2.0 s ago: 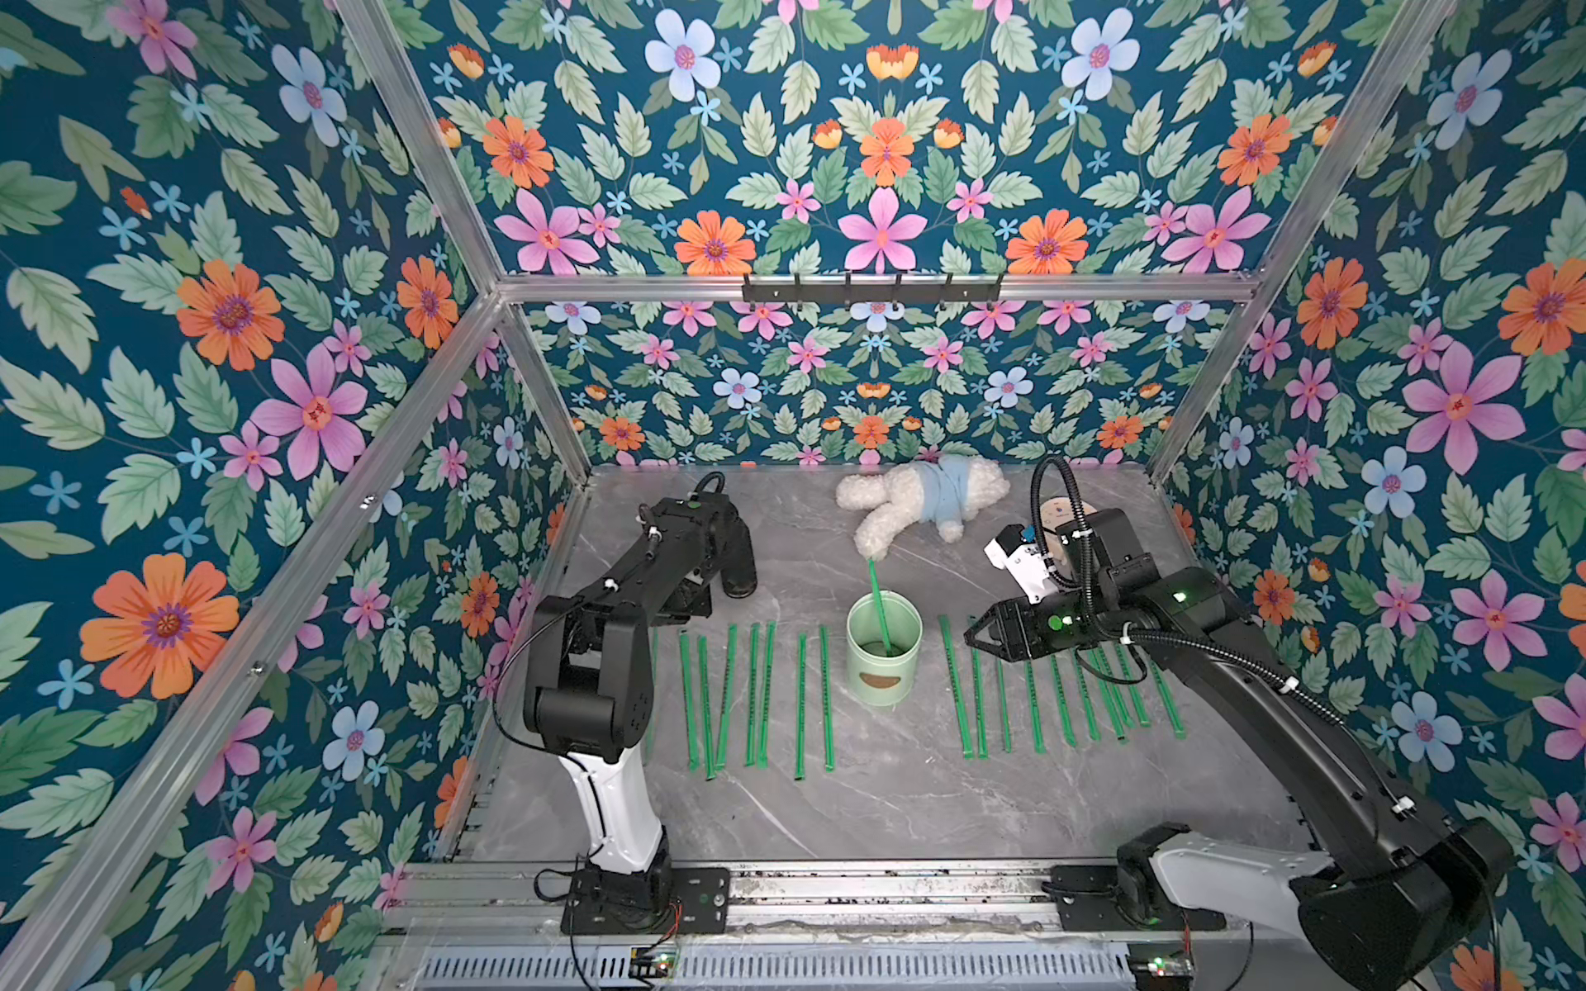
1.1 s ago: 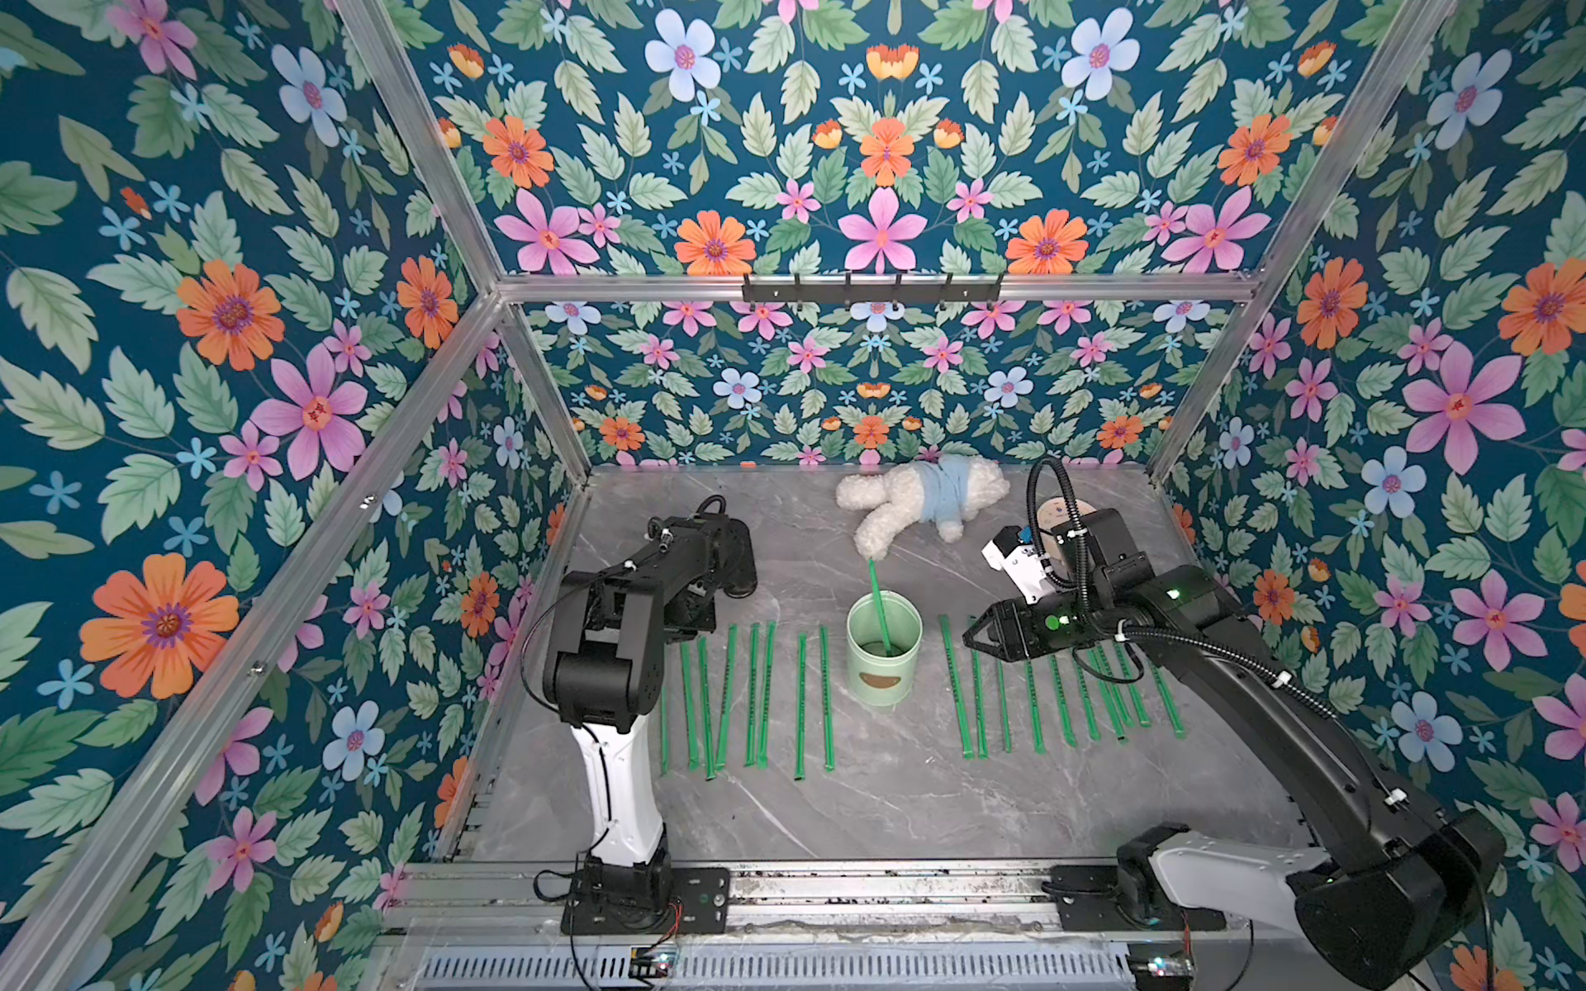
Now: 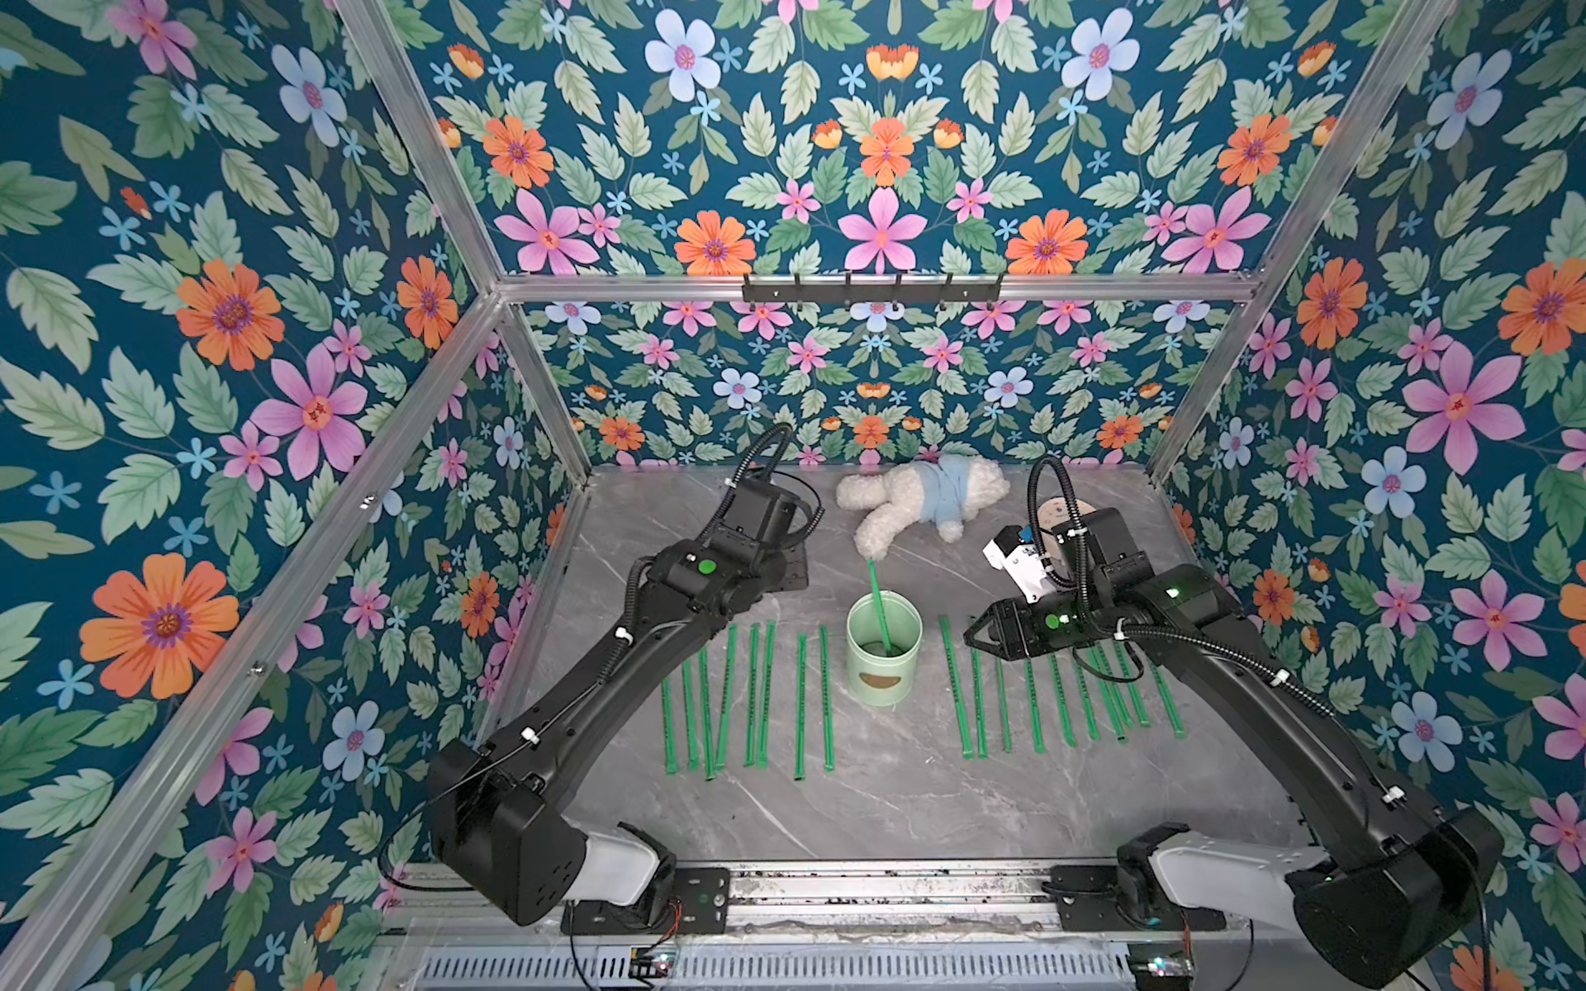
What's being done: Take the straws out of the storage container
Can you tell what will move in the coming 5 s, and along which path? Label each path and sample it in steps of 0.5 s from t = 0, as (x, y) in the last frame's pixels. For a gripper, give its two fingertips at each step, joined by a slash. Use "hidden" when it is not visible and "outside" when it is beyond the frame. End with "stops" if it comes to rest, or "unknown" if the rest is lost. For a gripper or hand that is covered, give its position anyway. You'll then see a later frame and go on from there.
green straw: (880, 612) (880, 612) (880, 612) (880, 612) (880, 612) (881, 612) (884, 608) (876, 590) (826, 555) (730, 562) (657, 575)
robot's left gripper: (774, 557)/(789, 555) (832, 572)/(865, 571) (849, 578)/(885, 579) (862, 577)/(884, 578) (873, 577)/(880, 578) (880, 572)/(882, 572) (884, 562)/(885, 562) (875, 539)/(876, 539) (810, 486)/(811, 486) (711, 489)/(713, 489) (646, 535)/(647, 535)

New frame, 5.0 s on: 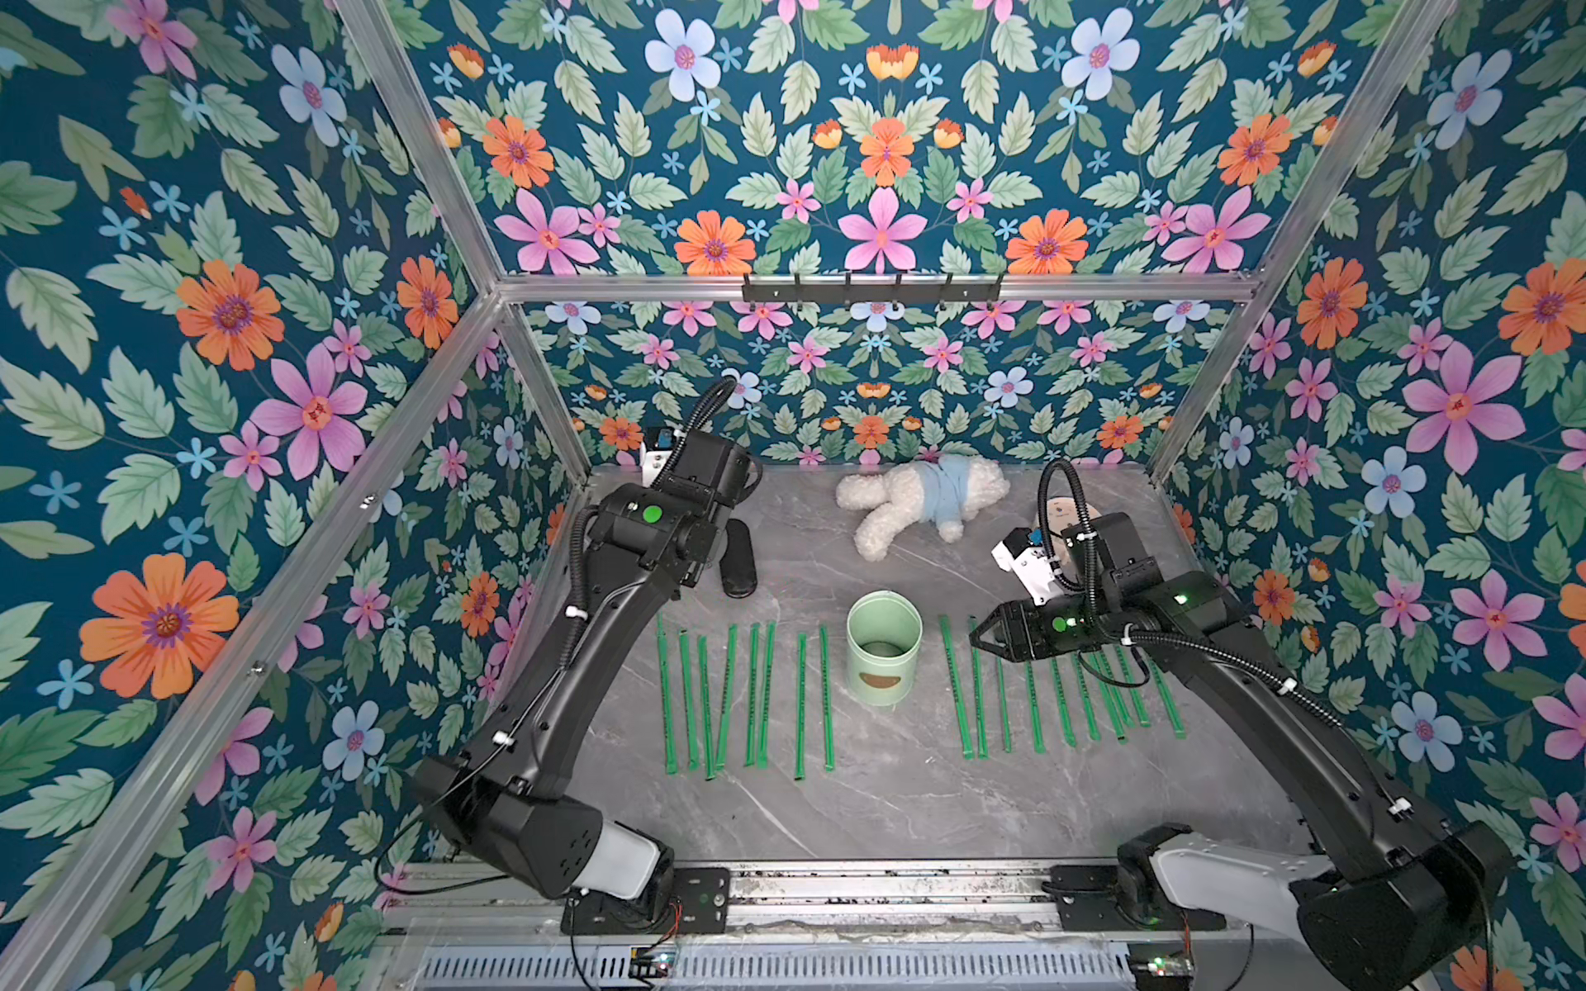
green straw: (657, 575) hidden hidden hidden hidden (647, 684) stops
robot's left gripper: (652, 527)/(653, 527) (629, 585)/(630, 585) (634, 611)/(635, 611) (639, 623)/(640, 623) (638, 631)/(639, 631) (633, 626)/(634, 626) (630, 623)/(634, 623) (626, 622)/(639, 624) (621, 605)/(641, 604) (592, 569)/(656, 554) (595, 601)/(659, 582)
robot's right gripper: (971, 639)/(993, 635) (972, 641)/(994, 637) (974, 642)/(996, 638) (975, 644)/(996, 640) (974, 644)/(996, 641) (973, 646)/(995, 642) (973, 647)/(995, 644) (972, 646)/(994, 643) (973, 648)/(995, 644) (979, 631)/(1027, 628) (1009, 627)/(1066, 625)

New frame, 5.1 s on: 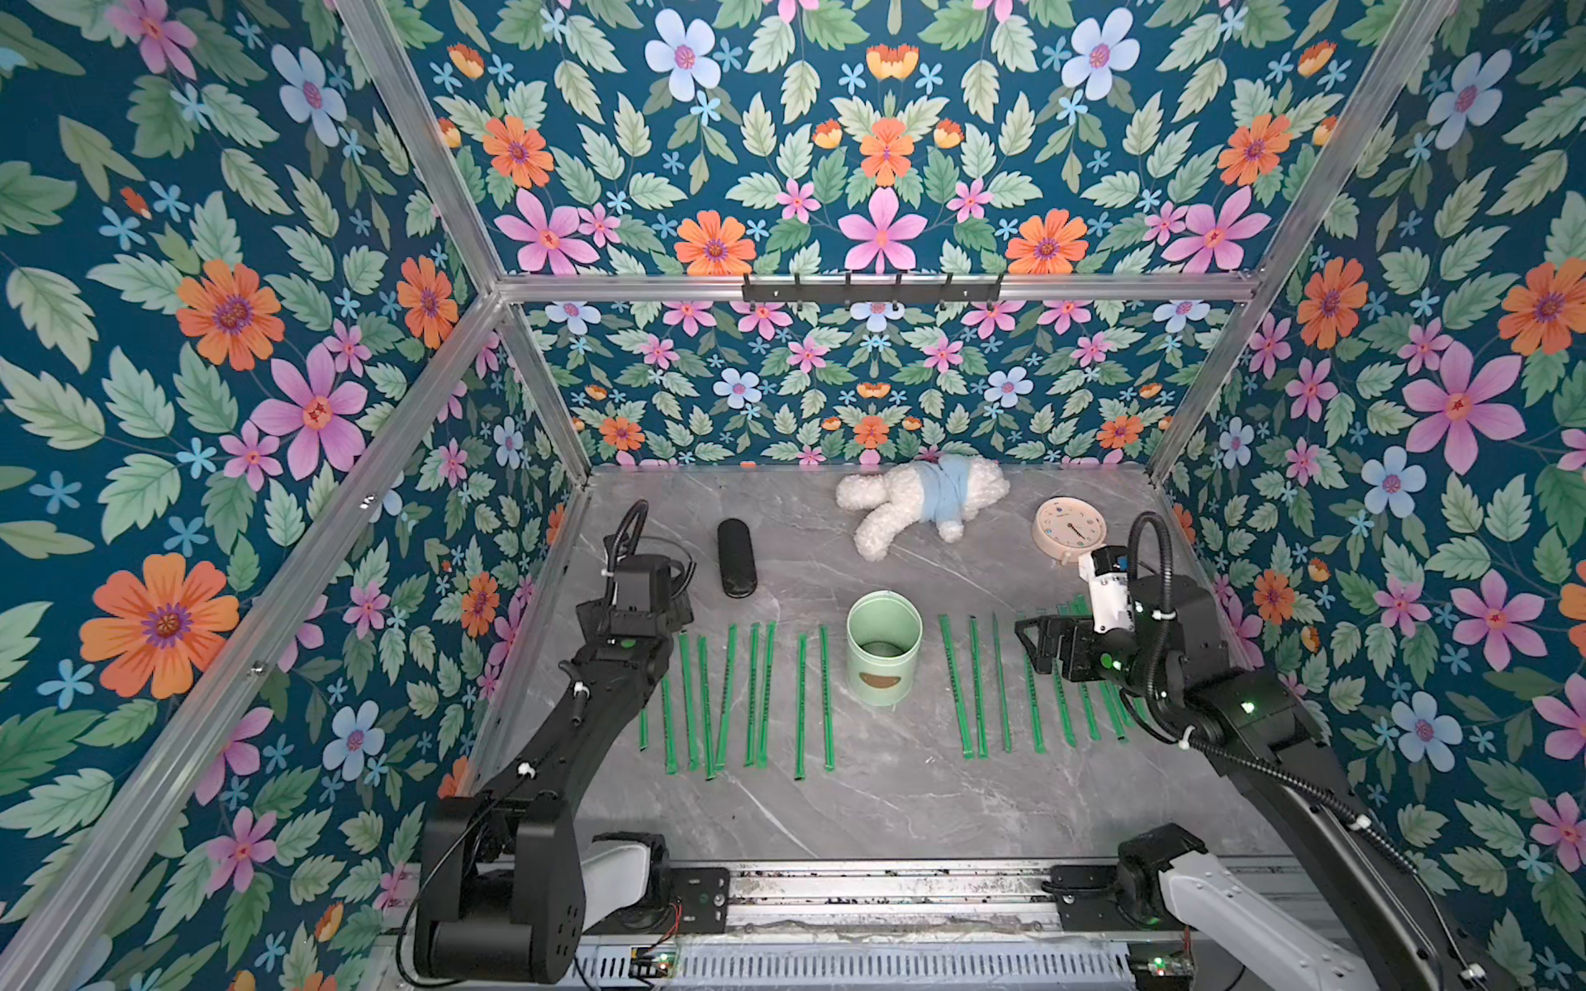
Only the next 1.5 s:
robot's right gripper: (1016, 626)/(1074, 625) (1062, 618)/(1128, 626) (1082, 631)/(1149, 644) (1070, 620)/(1131, 629)

